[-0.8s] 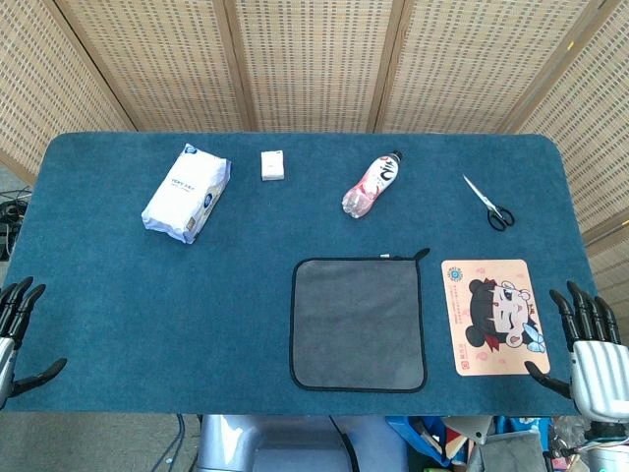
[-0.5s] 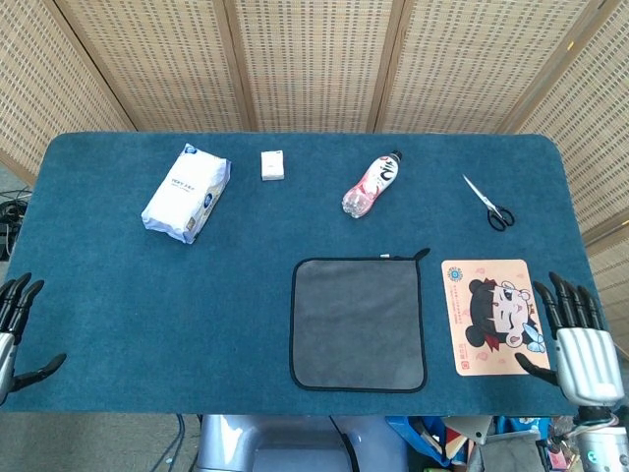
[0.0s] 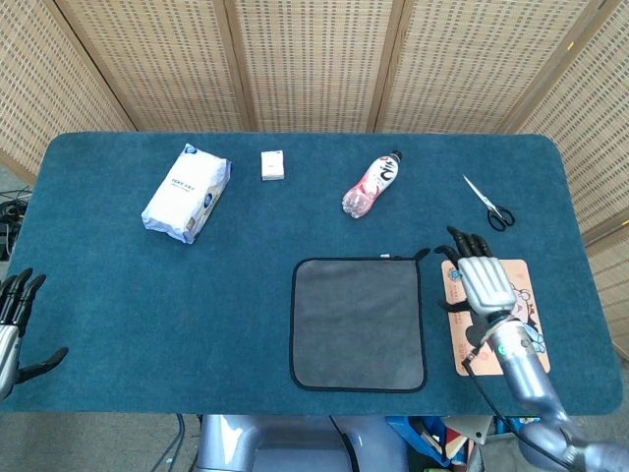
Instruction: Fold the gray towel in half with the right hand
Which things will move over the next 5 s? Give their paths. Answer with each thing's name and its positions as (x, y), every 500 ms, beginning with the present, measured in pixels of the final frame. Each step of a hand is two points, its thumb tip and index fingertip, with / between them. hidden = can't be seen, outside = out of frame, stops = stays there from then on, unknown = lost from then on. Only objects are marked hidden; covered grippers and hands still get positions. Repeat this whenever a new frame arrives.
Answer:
gray and green towel: (358, 324) (358, 324) (358, 324) (358, 324) (358, 324) (357, 325) (357, 332) (357, 340) (358, 346) (358, 351) (358, 353)
left robot hand: (67, 349)/(45, 275) (66, 342)/(43, 269) (65, 337)/(43, 264) (64, 336)/(42, 264) (64, 336)/(41, 264) (66, 337)/(44, 264) (70, 340)/(50, 267) (71, 345)/(51, 271) stops
right robot hand: (439, 303)/(435, 250) (400, 281)/(397, 247) (376, 267)/(374, 248) (375, 266)/(373, 254) (375, 268)/(372, 259) (374, 274)/(370, 265) (378, 297)/(373, 289) (386, 325)/(380, 318) (388, 347)/(382, 338) (383, 363)/(378, 353) (378, 372)/(373, 363)

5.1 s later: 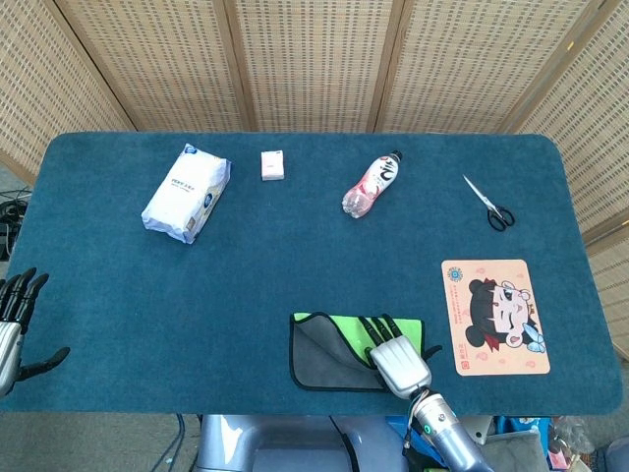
left robot hand: (69, 348)/(48, 274) (69, 348)/(47, 274) (68, 348)/(46, 273) (66, 347)/(44, 273) (64, 346)/(40, 273) (62, 344)/(37, 270) (60, 342)/(34, 268) (61, 343)/(35, 268) (60, 344)/(35, 269) stops
right robot hand: (377, 374)/(372, 365) (376, 382)/(371, 372) (377, 384)/(371, 375) (371, 378)/(351, 337) (359, 365)/(335, 313) (339, 348)/(325, 316) (327, 343)/(321, 330) (326, 356)/(321, 347) (303, 373)/(298, 363) (298, 389)/(283, 367) (299, 389)/(274, 353)

